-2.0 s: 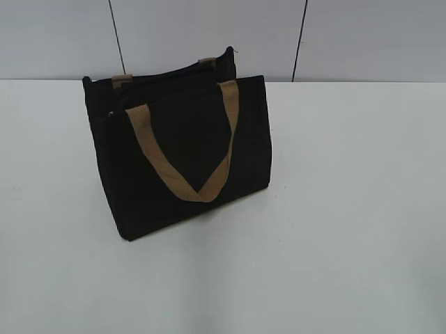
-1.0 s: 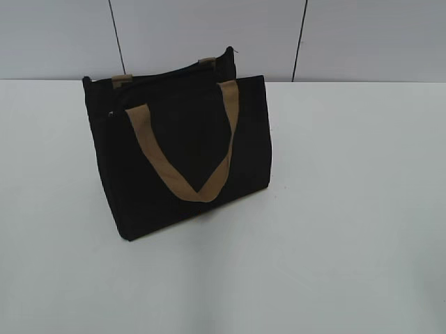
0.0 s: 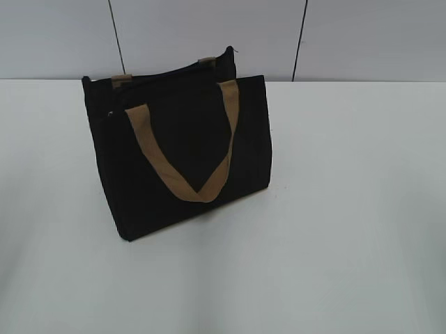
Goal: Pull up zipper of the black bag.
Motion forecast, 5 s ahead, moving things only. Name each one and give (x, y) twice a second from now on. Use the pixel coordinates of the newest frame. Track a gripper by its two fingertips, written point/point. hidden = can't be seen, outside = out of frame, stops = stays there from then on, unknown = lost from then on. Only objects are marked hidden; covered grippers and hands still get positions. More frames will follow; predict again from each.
robot's left gripper: outside (14, 124)/(39, 138) (75, 164)/(89, 184) (99, 155)/(110, 174) (119, 159)/(127, 174) (113, 152)/(114, 155) (84, 108)/(87, 111) (65, 92)/(69, 95) (40, 78)/(44, 80) (45, 80)/(49, 82) (45, 79)/(49, 82)
robot's right gripper: outside outside outside (429, 56)/outside (421, 55)/outside (414, 46)/(443, 29) (330, 42)/(356, 28) (178, 48)/(204, 35) (86, 71)/(111, 57) (66, 98)/(88, 91) (90, 102)/(109, 95)

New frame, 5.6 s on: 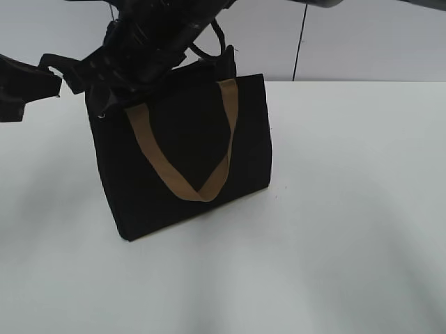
robot's left gripper: (51, 81)/(54, 83) (52, 81)/(55, 84) (54, 80)/(57, 83) (48, 85)/(51, 87) (41, 106)/(44, 108) (32, 138)/(35, 140) (27, 142)/(31, 144) (27, 142)/(31, 144) (27, 137)/(37, 141) (8, 99)/(43, 101) outside
robot's right gripper: (97, 105)/(104, 102) (90, 116)/(107, 109) (89, 120)/(102, 114) (97, 115)/(101, 113) (127, 103)/(131, 101) (136, 107)/(140, 105) (173, 92)/(176, 91) (245, 75)/(246, 75) (260, 56)/(270, 51) (301, 16)/outside outside

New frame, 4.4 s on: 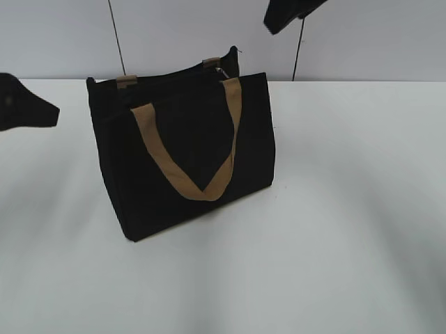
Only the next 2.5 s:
robot's left gripper: (18, 112)/(54, 116) outside outside outside stops
robot's right gripper: (277, 29)/(301, 14) outside outside outside outside outside

